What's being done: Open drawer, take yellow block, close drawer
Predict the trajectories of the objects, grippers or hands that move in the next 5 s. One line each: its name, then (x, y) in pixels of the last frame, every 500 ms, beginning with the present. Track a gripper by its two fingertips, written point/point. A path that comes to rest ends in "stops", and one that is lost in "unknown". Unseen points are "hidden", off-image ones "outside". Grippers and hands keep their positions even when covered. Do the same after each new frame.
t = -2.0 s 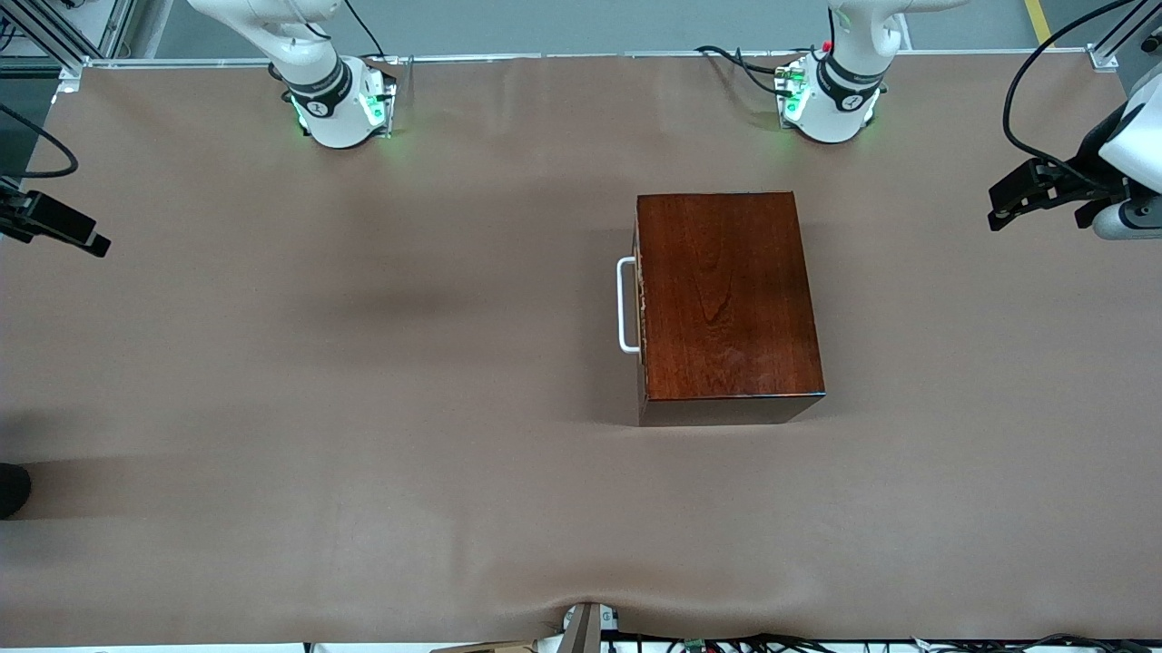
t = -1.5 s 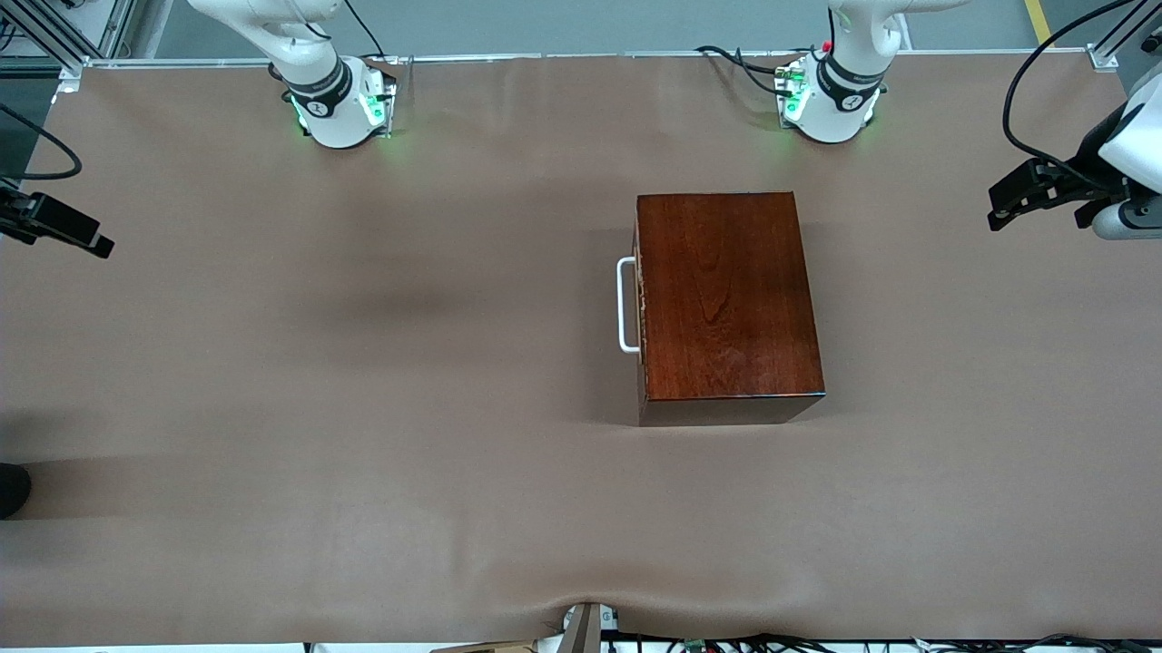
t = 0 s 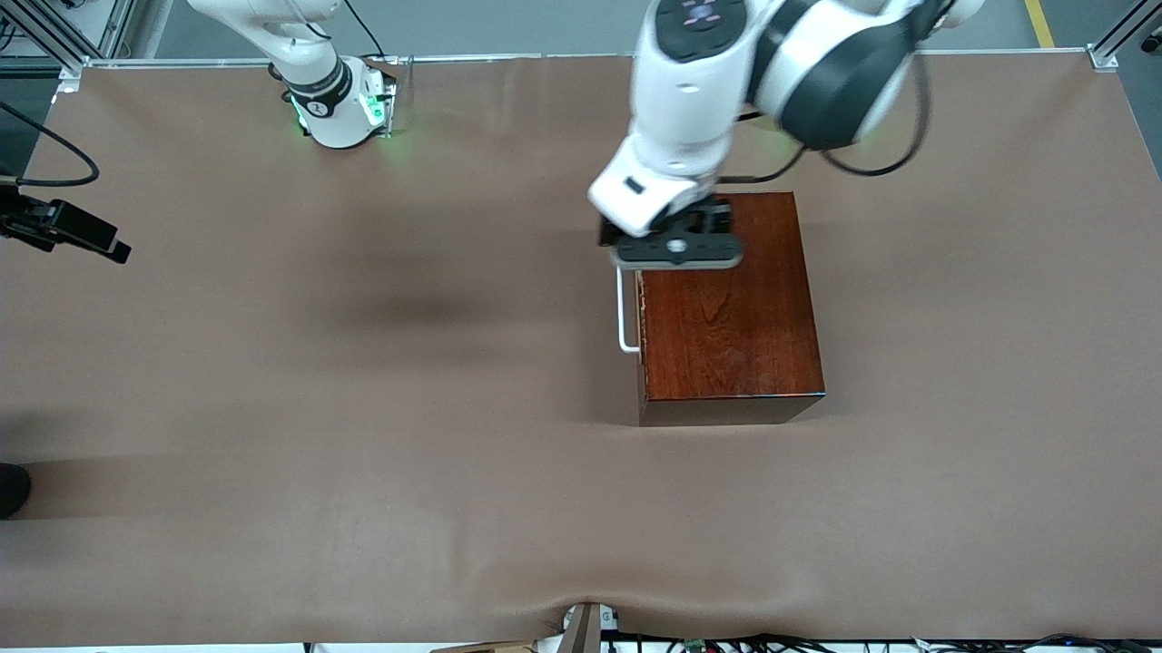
wooden drawer with white handle: (714, 307) (714, 307) (714, 307) (714, 307) (714, 307) (714, 307) (714, 307) (714, 307) (713, 307) (707, 307) (690, 307)
robot's left gripper: (626, 255)/(695, 255) (554, 275)/(613, 271) (549, 296)/(604, 291) (561, 296)/(612, 290) (565, 300)/(615, 288) (570, 304)/(618, 291) (573, 301)/(621, 292) (578, 299)/(625, 292) (575, 301)/(622, 294) (568, 304)/(616, 296) (548, 305)/(596, 298)
robot's right gripper: (57, 245)/(125, 256) (58, 245)/(126, 256) (71, 253)/(138, 263) (93, 263)/(160, 271) (140, 299)/(209, 300) (140, 307)/(209, 309) stops

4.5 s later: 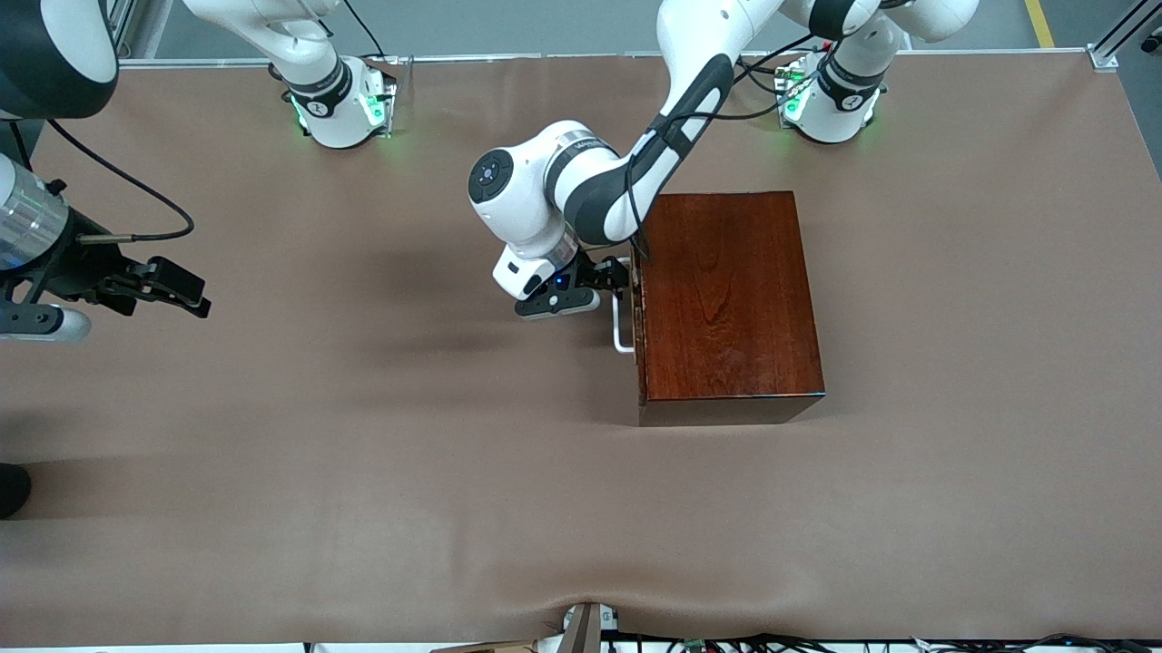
wooden drawer with white handle: (708, 307) (691, 307) (678, 307) (667, 307) (655, 307) (646, 307) (629, 307) stops
yellow block: hidden hidden hidden hidden (635, 287) (627, 287) (611, 287) stops
robot's left gripper: (569, 304)/(616, 296) (549, 305)/(597, 298) (531, 304)/(581, 297) (517, 300)/(566, 292) (512, 302)/(562, 294) (504, 304)/(554, 296) (482, 299)/(533, 293) (480, 289)/(533, 281) (540, 295)/(603, 276) (720, 336)/(786, 307) (862, 358)/(932, 335)
robot's right gripper: (135, 309)/(204, 311) (135, 309)/(204, 311) (134, 309)/(203, 311) (156, 314)/(227, 309) (188, 318)/(260, 306) (200, 332)/(272, 313) (219, 332)/(290, 310) (224, 335)/(295, 309) (268, 326)/(337, 296) (347, 309)/(413, 283) (447, 316)/(499, 276)

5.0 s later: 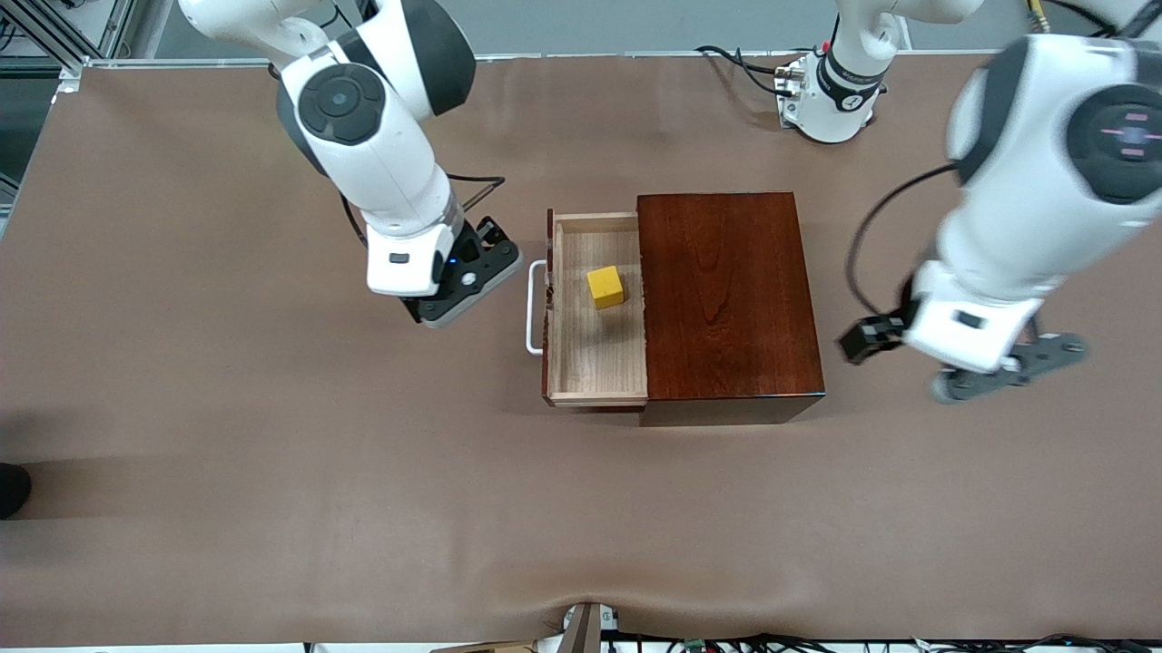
yellow block: (605, 287) (605, 287) (605, 287) (605, 287) (605, 287) (605, 287) (605, 287) (606, 287) (598, 275) (579, 273) (519, 317)
robot's left gripper: (854, 358)/(924, 335) (942, 340)/(1016, 324) (974, 323)/(1050, 312) (969, 316)/(1044, 306) (965, 320)/(1040, 310) (961, 320)/(1035, 310) (960, 320)/(1034, 311) (960, 320)/(1034, 311) (960, 320)/(1034, 311) (959, 320)/(1033, 311) (893, 312)/(967, 306)
robot's right gripper: (445, 315)/(498, 276) (489, 310)/(517, 256) (565, 276)/(570, 223) (598, 277)/(595, 227) (604, 294)/(601, 246) (603, 300)/(600, 253) (605, 307)/(602, 260) (608, 302)/(606, 275) (609, 291)/(607, 263) (585, 285)/(585, 255) (495, 339)/(504, 307)

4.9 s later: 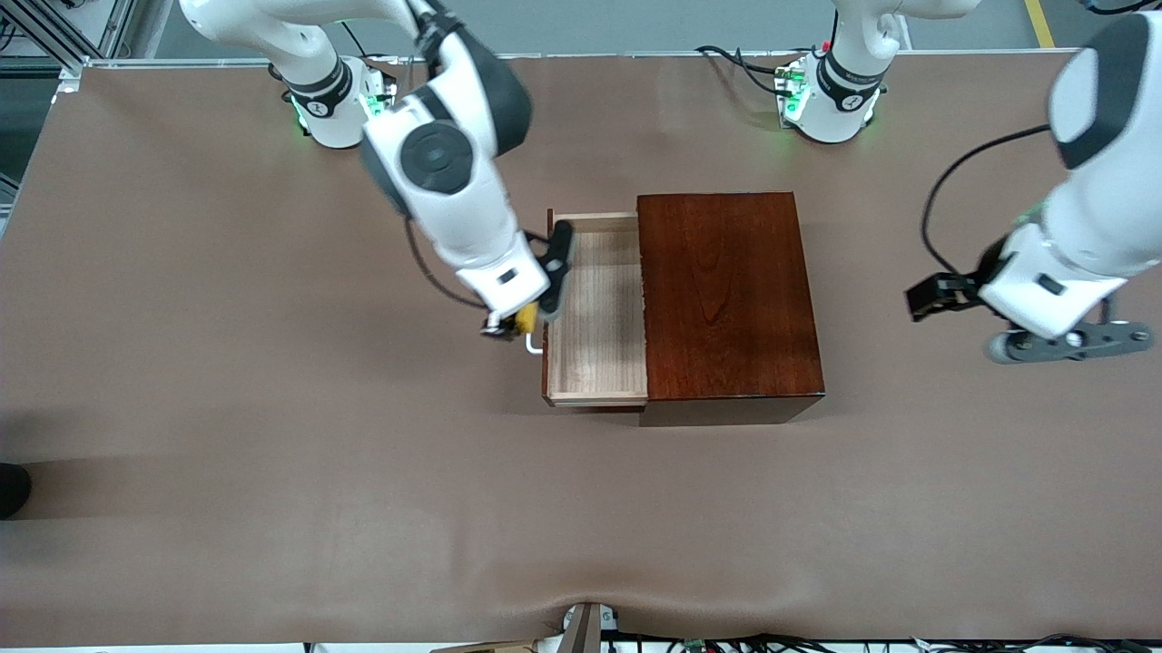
wooden drawer with white handle: (623, 307) (623, 307) (623, 307) (623, 307) (623, 307) (623, 307) (623, 307) (623, 307) (623, 307) (636, 307) (659, 307)
yellow block: (519, 317) hidden (271, 401) (256, 400) (232, 399) (236, 397) (247, 401) stops
robot's left gripper: (915, 315)/(989, 309) (787, 302)/(857, 290) (639, 305)/(699, 281) (525, 308)/(573, 281) (483, 303)/(527, 274) (460, 311)/(498, 282) (466, 315)/(497, 284) (486, 321)/(515, 290) (491, 322)/(521, 290) (500, 327)/(531, 294) (527, 340)/(556, 303)
robot's right gripper: (515, 331)/(522, 299) (392, 372)/(410, 342) (278, 408)/(304, 385) (236, 406)/(266, 391) (219, 404)/(249, 399) (224, 397)/(251, 402) (234, 400)/(260, 406) (225, 401)/(267, 409) (192, 400)/(241, 406) (145, 367)/(204, 369) (87, 270)/(158, 272)

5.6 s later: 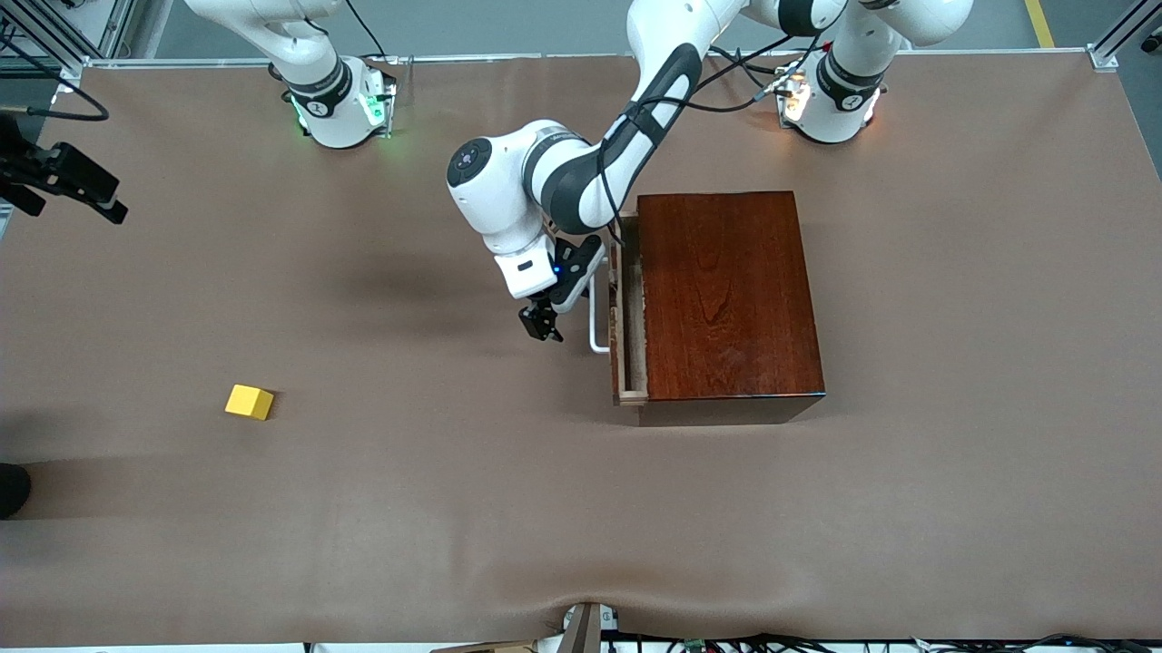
wooden drawer with white handle: (686, 307) (706, 307) stops
robot's left gripper: (559, 338)/(584, 297) (581, 338)/(603, 295) (592, 339)/(613, 295) (592, 340)/(613, 295) (581, 337)/(605, 292) (617, 348)/(648, 297) (715, 349)/(754, 296) (805, 341)/(860, 297) (876, 324)/(946, 296) (943, 307)/(1020, 286) (967, 293)/(1046, 275)
robot's right gripper: (44, 211)/(121, 218) (39, 229)/(114, 239) (45, 233)/(119, 242) (41, 232)/(115, 241) (25, 229)/(104, 234) (55, 237)/(125, 244) (55, 240)/(125, 247) (53, 240)/(123, 248) (48, 239)/(118, 248) stops

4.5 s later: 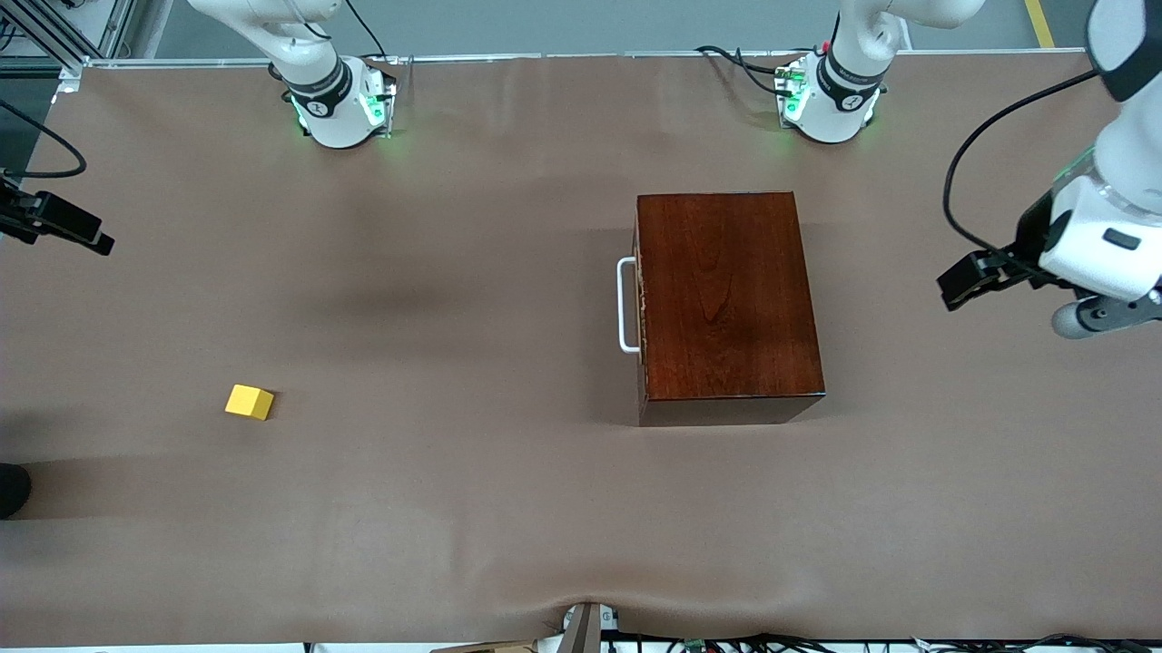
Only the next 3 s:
robot's left gripper: (948, 305)/(1025, 285) (970, 291)/(1048, 272) (1013, 261)/(1092, 252) (1002, 223)/(1080, 219) (999, 211)/(1083, 207) (989, 206)/(1074, 204) (979, 205)/(1061, 206)

